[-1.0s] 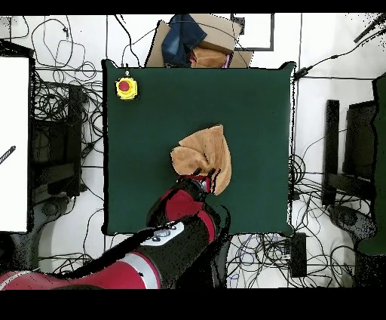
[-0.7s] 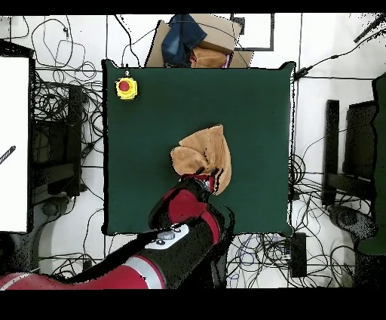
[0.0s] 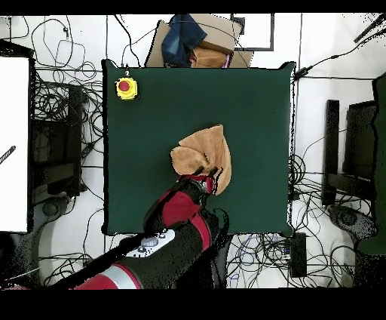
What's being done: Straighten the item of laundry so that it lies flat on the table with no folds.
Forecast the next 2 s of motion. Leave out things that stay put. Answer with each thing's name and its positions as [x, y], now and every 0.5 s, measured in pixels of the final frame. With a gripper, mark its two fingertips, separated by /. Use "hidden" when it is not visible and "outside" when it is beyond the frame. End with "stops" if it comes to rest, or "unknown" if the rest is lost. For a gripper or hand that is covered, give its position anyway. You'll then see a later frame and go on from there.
black two-finger gripper: [202, 167]/[216, 168] [205, 173]/[219, 174] [210, 178]/[223, 179] [204, 176]/[216, 176] [210, 176]/[222, 177]

